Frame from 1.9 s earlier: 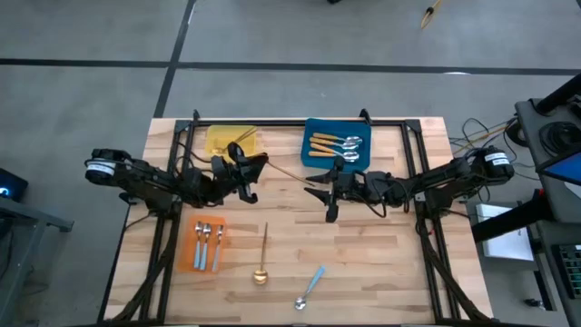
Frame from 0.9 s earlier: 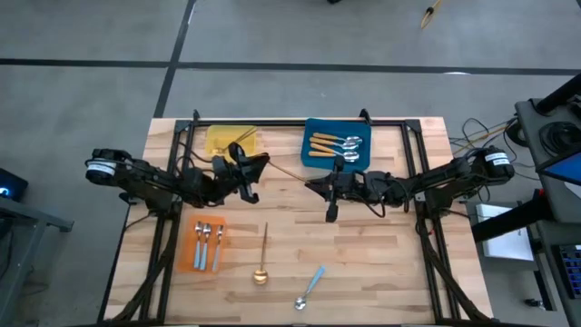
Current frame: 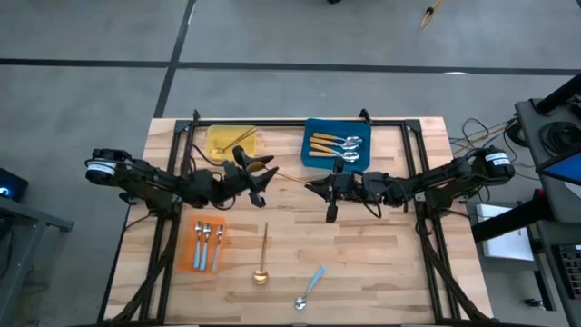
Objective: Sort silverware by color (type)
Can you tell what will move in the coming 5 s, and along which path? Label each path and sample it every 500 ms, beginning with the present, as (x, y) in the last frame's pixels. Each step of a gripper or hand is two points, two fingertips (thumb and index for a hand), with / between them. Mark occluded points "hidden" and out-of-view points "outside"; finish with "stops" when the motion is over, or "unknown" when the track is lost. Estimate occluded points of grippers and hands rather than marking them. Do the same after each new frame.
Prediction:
long gold spoon: (281, 174) (282, 173) (283, 174) (286, 175) (280, 168) (267, 155) (271, 154) (273, 155) (275, 157) (277, 157) (286, 158)
robot's left gripper: (274, 157)/(278, 166) (273, 155)/(281, 168) (274, 157)/(279, 164) (274, 158)/(276, 160) (269, 153)/(271, 155) (256, 141)/(258, 142) (260, 141)/(262, 142) (266, 143)/(268, 145) stops
robot's right gripper: (305, 185)/(305, 185) (308, 183)/(308, 182) (309, 182)/(309, 182) (309, 181)/(310, 179) (310, 181)/(314, 171) (303, 166)/(307, 157) (297, 153)/(300, 146) (296, 150)/(299, 143) (297, 149)/(297, 148) stops

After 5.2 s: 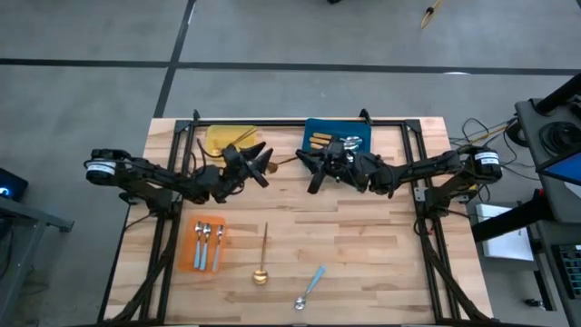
long gold spoon: (292, 159) (296, 155) (295, 158) (293, 160) (289, 161) (271, 159) (254, 158) (239, 147) (231, 131) stops
robot's left gripper: (266, 143)/(272, 148) (283, 162)/(288, 171) (294, 154)/(301, 163) (301, 159)/(301, 160) (295, 159)/(296, 159) (274, 161)/(274, 162) (264, 158)/(264, 159) (251, 148)/(251, 148) (240, 129)/(240, 129) (240, 133)/(240, 134) (241, 133)/(241, 134)
robot's right gripper: (296, 150)/(296, 150) (302, 148)/(302, 148) (301, 152)/(301, 152) (300, 153)/(301, 153) (300, 156)/(305, 150) (333, 189)/(334, 181) (353, 208)/(353, 202) (351, 208)/(351, 204) stops

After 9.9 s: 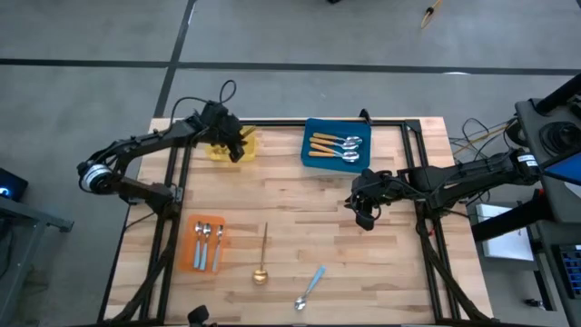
robot's left gripper: (244, 139)/(246, 143) (249, 136)/(251, 140) (250, 137)/(252, 140) (254, 132)/(255, 134) (256, 131)/(257, 133) (275, 157)/(275, 157) (276, 192)/(277, 192) (273, 214)/(273, 214) (279, 239)/(279, 239) (284, 249)/(284, 250) (283, 249)/(283, 249)
robot's right gripper: (345, 206)/(345, 203) (339, 207)/(339, 204) (341, 203)/(341, 199) (340, 203)/(341, 199) (338, 202)/(338, 198) (327, 214)/(327, 210) (323, 238)/(323, 234) (325, 268)/(324, 264) (321, 289)/(320, 285) (319, 292)/(316, 286) (322, 299)/(315, 283)

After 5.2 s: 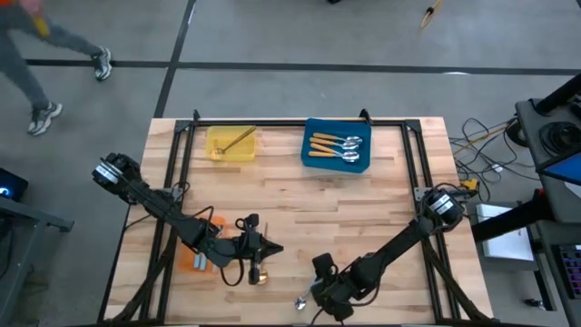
spoon with light blue handle: (310, 288) (310, 288) (309, 286) (311, 281) (317, 274) (322, 265) (316, 237) (308, 221) (303, 216) (299, 213) (298, 211)
human hand: (32, 15)/(39, 15) (3, 54)/(8, 54) outside outside outside outside outside outside outside outside outside
robot's left gripper: (283, 249)/(283, 249) (283, 249)/(283, 249) (283, 249)/(283, 249) (283, 249)/(283, 249) (284, 247)/(285, 247) (282, 242)/(282, 242) (281, 235)/(281, 235) (283, 219)/(285, 224) (285, 205)/(289, 216) (286, 200)/(291, 212) (286, 199)/(289, 204)
robot's right gripper: (322, 298)/(316, 283) (312, 294)/(307, 280) (309, 292)/(306, 286) (308, 287)/(308, 287) (312, 283)/(312, 283) (316, 279)/(316, 278) (309, 231)/(309, 231) (300, 215)/(300, 214) (297, 208)/(297, 208) stops

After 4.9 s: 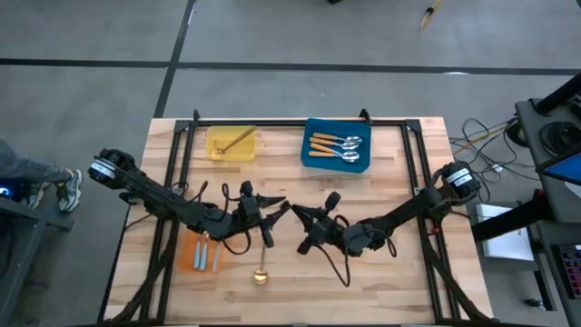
spoon with light blue handle: (299, 212) (295, 208) (291, 207) (282, 212) (277, 220) (278, 223) (279, 223) (279, 224) (281, 224) (290, 223) (296, 221)
human hand: outside outside outside outside outside (8, 64)/(5, 72) (23, 61)/(20, 69) (38, 59)/(35, 67) (39, 61)/(35, 69) (26, 69)/(23, 77) (12, 82)/(9, 90)
robot's left gripper: (286, 197)/(289, 205) (286, 199)/(286, 200) (286, 199)/(286, 199) (278, 205)/(278, 205) (273, 213)/(273, 213) (275, 215)/(275, 215) (276, 215)/(276, 215) (277, 216)/(277, 216) (278, 215)/(278, 216) (277, 209)/(279, 217) (279, 208)/(281, 218)
robot's right gripper: (293, 207)/(293, 207) (293, 208)/(293, 208) (290, 212)/(294, 203) (290, 220)/(294, 210) (289, 236)/(290, 225) (285, 236)/(286, 226) (283, 236)/(283, 226) (280, 234)/(280, 229) (280, 230)/(280, 229) (285, 228)/(286, 227) (293, 220)/(293, 219)

